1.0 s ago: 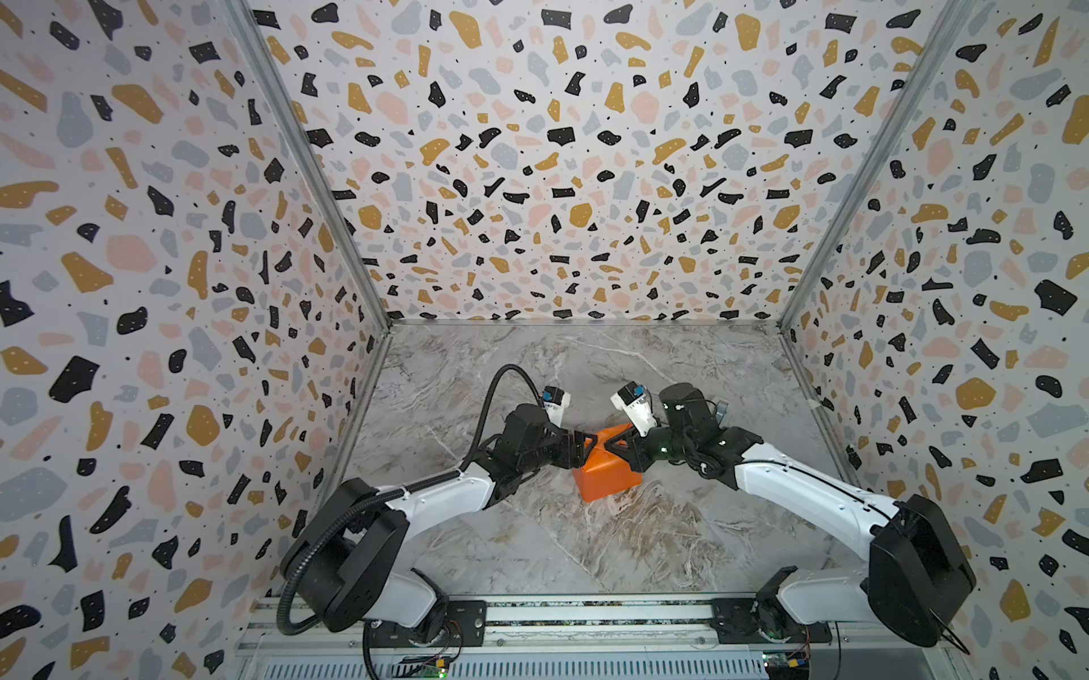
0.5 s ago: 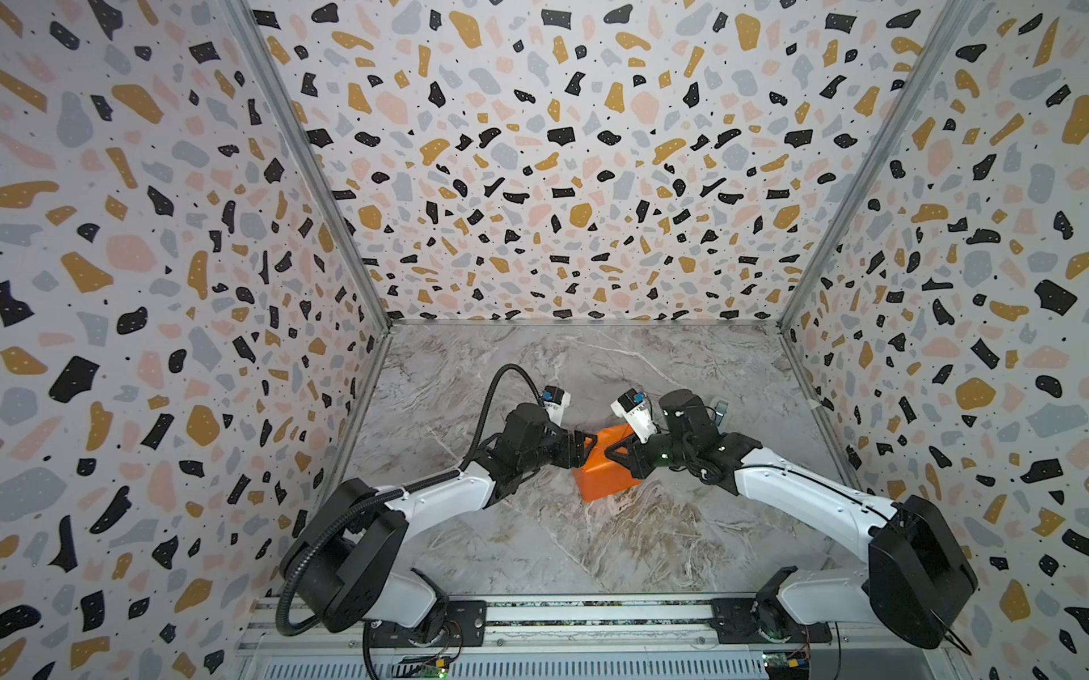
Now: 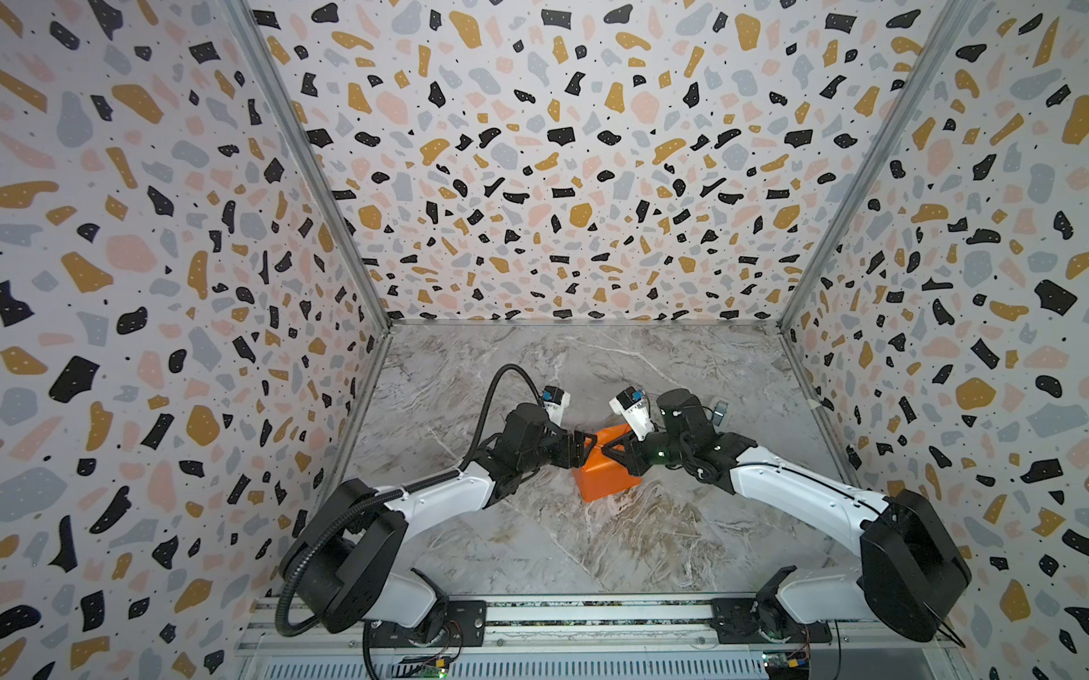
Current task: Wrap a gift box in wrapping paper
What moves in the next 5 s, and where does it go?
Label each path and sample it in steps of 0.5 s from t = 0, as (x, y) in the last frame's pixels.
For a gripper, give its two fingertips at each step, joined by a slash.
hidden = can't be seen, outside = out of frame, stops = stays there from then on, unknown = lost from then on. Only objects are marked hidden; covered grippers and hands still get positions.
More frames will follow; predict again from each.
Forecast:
orange wrapped gift box: (606, 464) (606, 464) (606, 464) (606, 464) (606, 464) (606, 464) (606, 464) (598, 448) (584, 424) (578, 416) (578, 416)
robot's left gripper: (569, 435)/(596, 441) (561, 436)/(592, 442) (558, 426)/(590, 432) (559, 426)/(590, 432) (558, 426)/(589, 433) (558, 426)/(589, 433) (552, 417)/(588, 423) (517, 400)/(556, 401) (472, 383)/(519, 378) (419, 412)/(464, 404) (429, 419)/(473, 415)
robot's right gripper: (603, 450)/(605, 448) (604, 446)/(607, 444) (604, 446)/(607, 444) (601, 443)/(606, 440) (594, 436)/(600, 433) (599, 430)/(606, 426) (613, 437)/(623, 431) (608, 484)/(616, 478) (627, 415)/(644, 408) (718, 409)/(761, 415) (722, 418)/(765, 422)

